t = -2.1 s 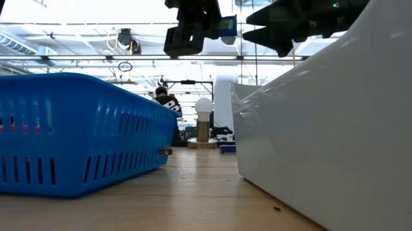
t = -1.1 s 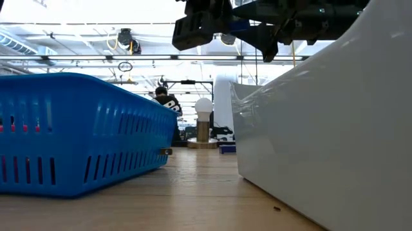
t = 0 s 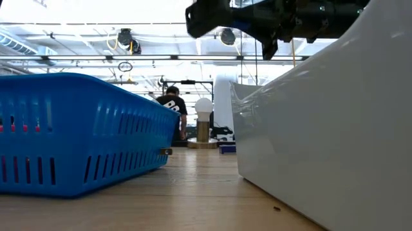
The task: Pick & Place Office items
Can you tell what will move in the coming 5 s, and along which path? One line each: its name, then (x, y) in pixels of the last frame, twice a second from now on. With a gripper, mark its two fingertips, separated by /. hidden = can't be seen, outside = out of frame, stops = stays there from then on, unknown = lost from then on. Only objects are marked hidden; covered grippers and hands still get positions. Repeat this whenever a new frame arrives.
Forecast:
small blue box: (236, 21) (243, 16) (252, 4) hidden (336, 6) (342, 18) (344, 26) (345, 30) (345, 30) hidden hidden
robot's left gripper: outside/(231, 19) outside outside (132, 28)/(131, 15) (131, 30)/(131, 17) (131, 30)/(131, 17) (131, 30)/(131, 17) (132, 30)/(131, 16) (132, 30)/(131, 16) (132, 30)/(131, 16) (132, 28)/(130, 11)
robot's right gripper: (230, 25)/(229, 30) (238, 22)/(237, 26) outside/(257, 2) outside outside (338, 32)/(325, 41) (374, 68)/(356, 76) (374, 64)/(354, 73) (374, 65)/(355, 74) (386, 40)/(336, 68) outside/(320, 24)

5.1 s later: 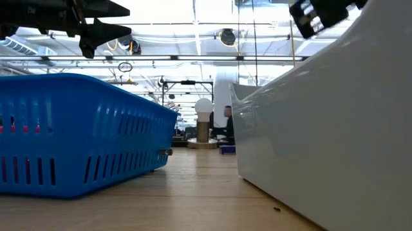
robot's left gripper: (132, 28)/(130, 11) (132, 37)/(131, 21) (141, 46)/(141, 32) (160, 51)/(161, 38) (174, 34)/(178, 25) (126, 52)/(126, 43) (117, 74)/(117, 66) (114, 80)/(114, 73) (114, 80)/(114, 73) (111, 82)/(109, 76) (101, 73)/(92, 63)
robot's right gripper: outside/(312, 14) (285, 31)/(276, 39) (291, 53)/(286, 60) (303, 52)/(297, 58) (297, 76)/(294, 80) (278, 95)/(278, 97) (248, 115)/(248, 116) (236, 155)/(236, 153) (237, 159)/(235, 158) stops

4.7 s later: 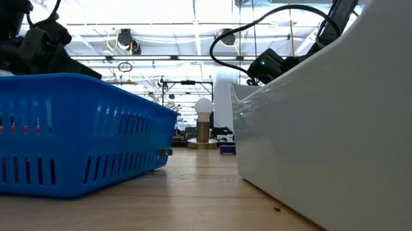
dark purple box: (230, 150) (230, 150) (228, 136) (237, 105) (247, 75) (252, 56) hidden hidden hidden hidden (336, 34)
robot's left gripper: (106, 84)/(102, 77) (103, 75)/(97, 66) stops
robot's right gripper: (238, 160)/(237, 159) (237, 159)/(236, 158) (232, 142)/(230, 142) (230, 101)/(226, 104) (239, 75)/(231, 81) (263, 54)/(247, 64) (304, 18)/(280, 35) outside outside outside (372, 47)/(319, 66)

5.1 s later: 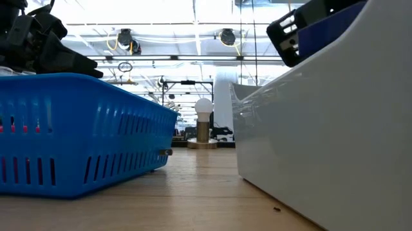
dark purple box: (336, 34) (333, 44) (335, 42) hidden hidden hidden hidden hidden hidden hidden hidden
robot's right gripper: (369, 55)/(317, 72) (365, 64)/(313, 79) (366, 63)/(313, 78) (362, 53)/(308, 71) (375, 50)/(304, 76) outside outside (317, 35)/(308, 44) (324, 40)/(315, 49) (316, 65)/(309, 71) (317, 74)/(310, 80)

